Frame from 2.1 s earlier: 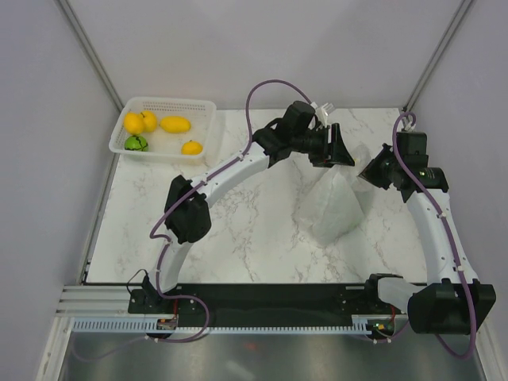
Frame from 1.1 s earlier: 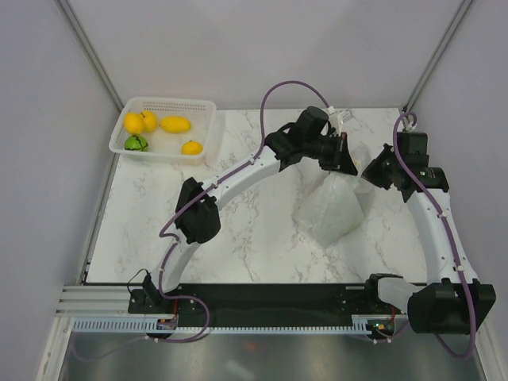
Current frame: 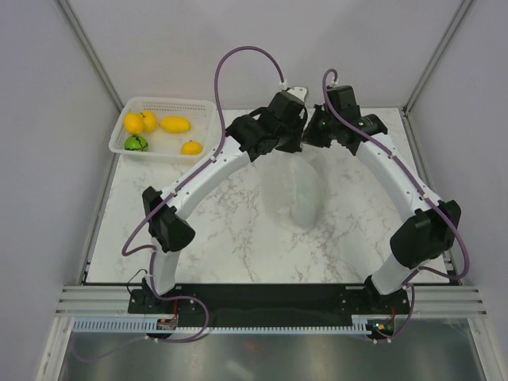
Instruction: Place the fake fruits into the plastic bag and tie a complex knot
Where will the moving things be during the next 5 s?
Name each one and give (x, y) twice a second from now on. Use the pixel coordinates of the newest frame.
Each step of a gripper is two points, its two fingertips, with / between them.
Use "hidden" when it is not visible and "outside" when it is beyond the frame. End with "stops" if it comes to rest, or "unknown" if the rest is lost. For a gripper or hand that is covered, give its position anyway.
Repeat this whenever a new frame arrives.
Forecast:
white plastic bag: (298, 189) (284, 191) (274, 194) (271, 196) stops
robot's left gripper: (299, 145)/(299, 145) (277, 148)/(277, 148) (273, 154)/(273, 154) (274, 155)/(275, 155) (264, 151)/(278, 156) (267, 155)/(282, 160) (267, 153)/(286, 158) (242, 161)/(254, 162) (252, 173)/(265, 169) (256, 175)/(267, 170) (248, 178)/(256, 173)
robot's right gripper: (300, 139)/(300, 139) (274, 141)/(274, 141) (270, 153)/(270, 153) (268, 158)/(268, 158) stops

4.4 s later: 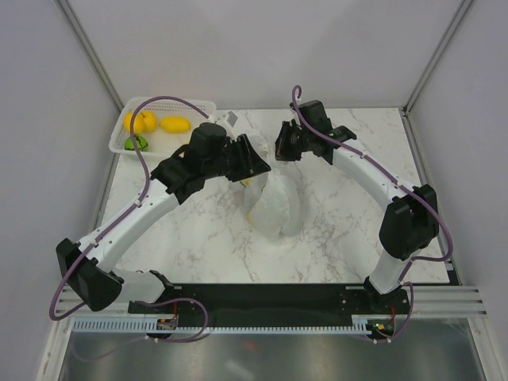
robot's left gripper: (260, 171)/(269, 168) (249, 176)/(259, 170) (252, 179)/(261, 174) (259, 174)/(268, 169) (265, 172)/(273, 167) (272, 172)/(280, 168) (278, 172)/(278, 172) (269, 174)/(269, 174) (261, 176)/(261, 176) (257, 182)/(257, 182) (264, 176)/(264, 176)
robot's right gripper: (267, 157)/(267, 157) (267, 157)/(267, 157) (267, 157)/(267, 157) (267, 158)/(267, 158) (268, 157)/(268, 157) (269, 157)/(269, 157) (270, 157)/(270, 157) (278, 153)/(278, 153) (282, 151)/(282, 151) (283, 148)/(283, 148) (275, 155)/(277, 155)

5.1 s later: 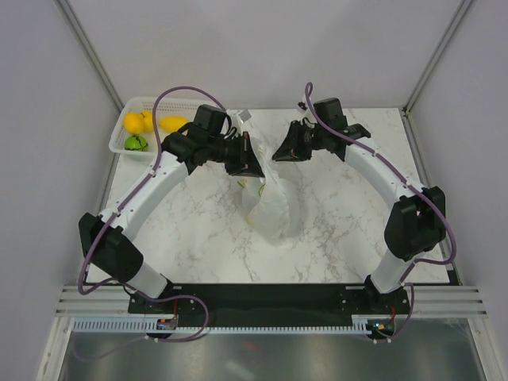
robot's left gripper: (265, 175)/(265, 175) (267, 176)/(267, 176) (264, 180)/(268, 179) (254, 183)/(263, 180) (243, 172)/(259, 166) (250, 162)/(263, 156) (255, 161)/(267, 153) (260, 162)/(271, 156) (261, 161)/(271, 155) (264, 162)/(275, 156) (262, 163)/(275, 157)
robot's right gripper: (274, 158)/(276, 158) (269, 154)/(271, 155) (270, 155)/(271, 156) (271, 155)/(273, 155) (272, 155)/(273, 155) (271, 155)/(273, 156) (267, 156)/(270, 158) (264, 153)/(267, 155) (263, 153)/(269, 157) (260, 149)/(267, 154) (258, 149)/(265, 154)

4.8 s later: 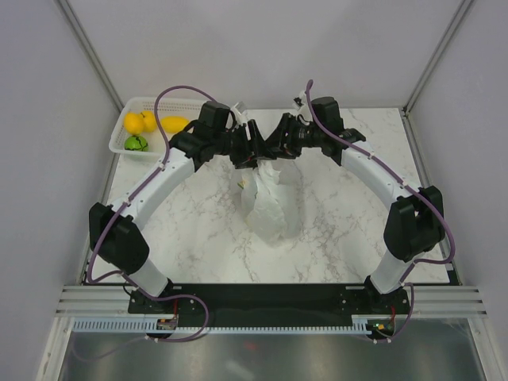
robot's left gripper: (262, 163)/(275, 157) (262, 162)/(275, 156) (266, 159)/(279, 153) (267, 158)/(280, 152) (266, 158)/(280, 152) (256, 152)/(271, 145) (255, 154)/(270, 147) (246, 159)/(259, 153) (250, 160)/(250, 160) (252, 165)/(252, 165) (257, 160)/(257, 160)

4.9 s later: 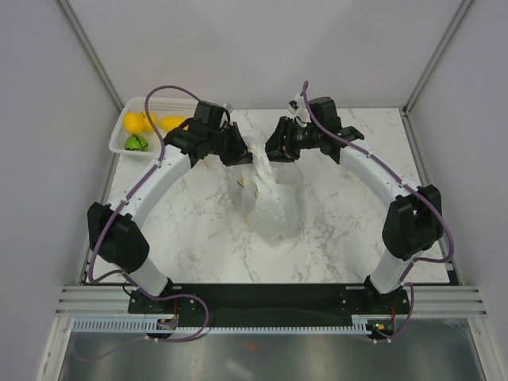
robot's left gripper: (255, 160)/(255, 160) (261, 158)/(261, 158) (262, 158)/(262, 158) (258, 155)/(258, 155) (248, 154)/(248, 154) (250, 168)/(251, 168) (254, 184)/(255, 183) (260, 193)/(263, 191) (266, 167)/(274, 160) (266, 168)/(269, 166) (273, 169)/(278, 164)
robot's right gripper: (258, 154)/(264, 159) (257, 155)/(262, 159) (261, 154)/(261, 154) (265, 152)/(265, 152) (268, 151)/(268, 151) stops

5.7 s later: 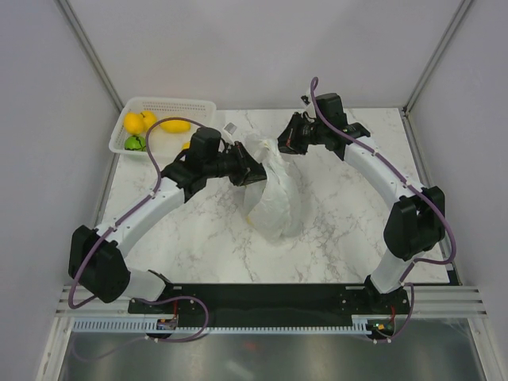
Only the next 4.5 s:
robot's left gripper: (270, 175)/(270, 174) (269, 177)/(272, 175) (280, 175)/(286, 170) (288, 170)/(295, 164) (292, 167)/(292, 167) (275, 179)/(275, 179) (272, 176)/(272, 176) (285, 159)/(285, 158) (292, 158)/(295, 157) (274, 161)/(281, 158)
robot's right gripper: (270, 149)/(270, 149) (270, 148)/(270, 148) (270, 149)/(270, 149) (271, 151)/(271, 151) (276, 150)/(276, 150) (283, 148)/(283, 148) (281, 150)/(281, 150) (278, 151)/(278, 151) stops

